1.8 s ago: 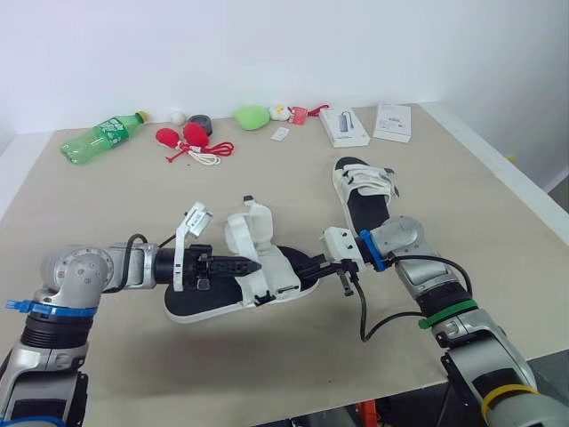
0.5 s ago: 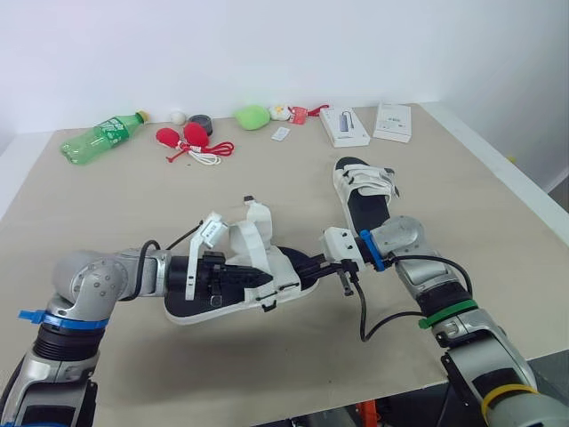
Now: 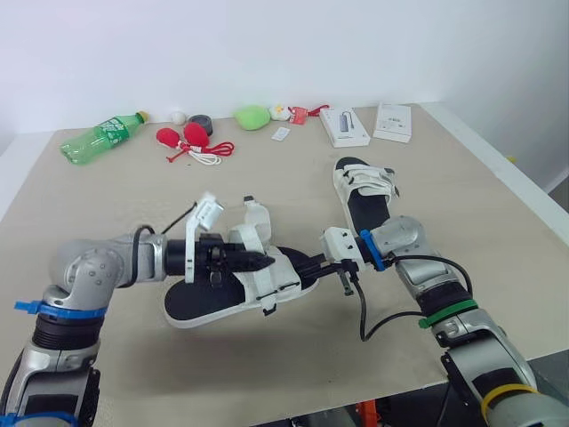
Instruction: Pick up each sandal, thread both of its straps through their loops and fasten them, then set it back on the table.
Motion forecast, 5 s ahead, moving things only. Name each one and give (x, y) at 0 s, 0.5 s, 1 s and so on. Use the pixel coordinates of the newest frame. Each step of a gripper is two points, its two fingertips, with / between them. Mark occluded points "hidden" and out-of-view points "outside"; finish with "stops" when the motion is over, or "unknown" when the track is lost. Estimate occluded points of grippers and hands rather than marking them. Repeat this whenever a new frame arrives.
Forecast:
black sandal with white straps: (245, 279) (245, 279) (245, 279) (245, 279) (247, 276) (250, 268) stops
left gripper: (276, 260)/(271, 262) (278, 272)/(273, 274) (269, 285)/(263, 276) (265, 314)/(256, 292) (272, 335)/(265, 317) (273, 319)/(268, 314) (266, 320)/(263, 311) (254, 331)/(253, 307) (241, 342)/(243, 304) (248, 344)/(256, 307) (269, 342)/(279, 323)

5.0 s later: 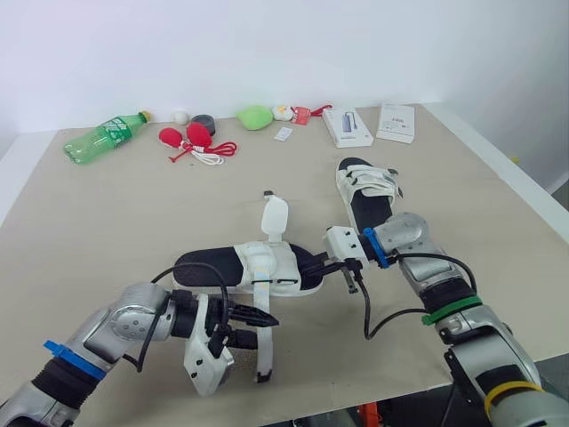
left gripper: (269, 342)/(279, 323) (269, 295)/(271, 285) (267, 257)/(264, 254) (260, 242)/(257, 240) (254, 238)/(250, 235) (254, 230)/(241, 217) (256, 228)/(247, 221) (248, 233)/(245, 231) (245, 201)/(242, 200) (272, 212)/(265, 215) (293, 204)/(283, 209)

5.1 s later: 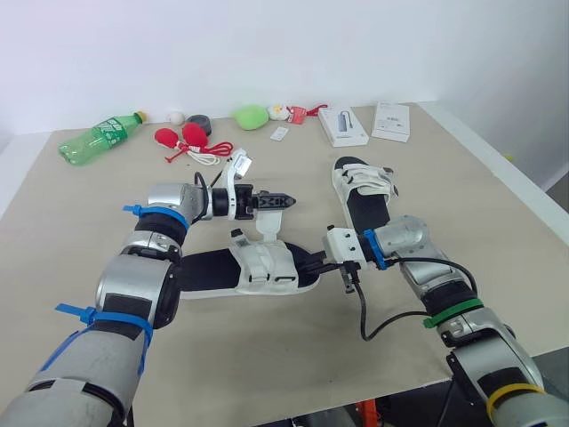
left gripper: (296, 201)/(286, 206) (294, 198)/(287, 200) (292, 195)/(287, 195) (291, 192)/(288, 189) (282, 267)/(285, 259) (262, 229)/(259, 190) (293, 334)/(284, 305) (285, 342)/(276, 314) (290, 350)/(278, 321) (299, 333)/(288, 313) (298, 318)/(294, 319)

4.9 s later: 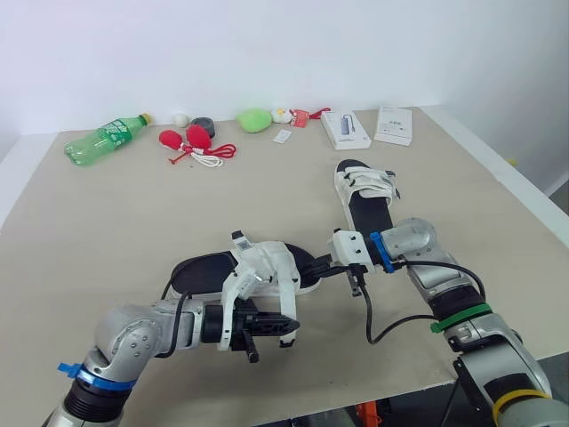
left gripper: (300, 325)/(295, 325) (290, 278)/(286, 279) (288, 252)/(284, 254) (294, 251)/(289, 254) (290, 253)/(286, 255) (292, 244)/(288, 246) (289, 241)/(285, 243) (285, 239)/(281, 240) (285, 241)/(281, 242) (295, 251)/(290, 253) (301, 258)/(297, 260)

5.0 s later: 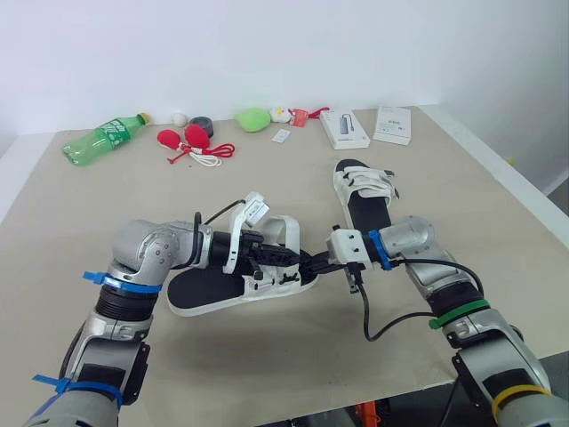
left gripper: (301, 258)/(297, 260) (299, 261)/(294, 263) (297, 266)/(293, 267) (298, 277)/(294, 277) (298, 260)/(294, 261) (297, 255)/(292, 257) (299, 274)/(294, 275) (280, 288)/(280, 276) (277, 304)/(272, 288) (283, 312)/(275, 296) (289, 310)/(279, 293)

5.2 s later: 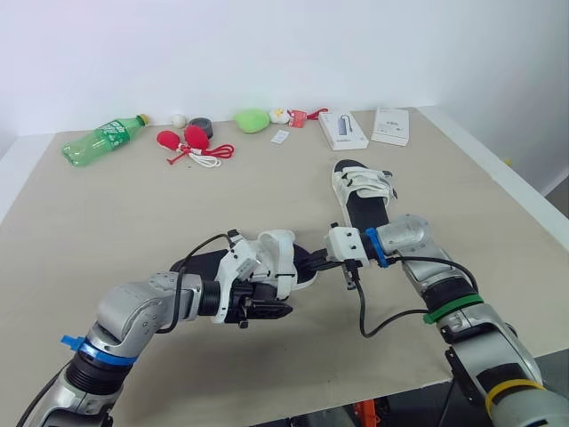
left gripper: (293, 309)/(282, 292) (290, 318)/(284, 311) (290, 334)/(286, 332) (267, 385)/(263, 356) (257, 301)/(264, 265) (275, 318)/(294, 292) (294, 321)/(311, 301) (310, 300)/(315, 293) (301, 279)/(301, 276) (286, 261)/(285, 258) (275, 246)/(271, 243)

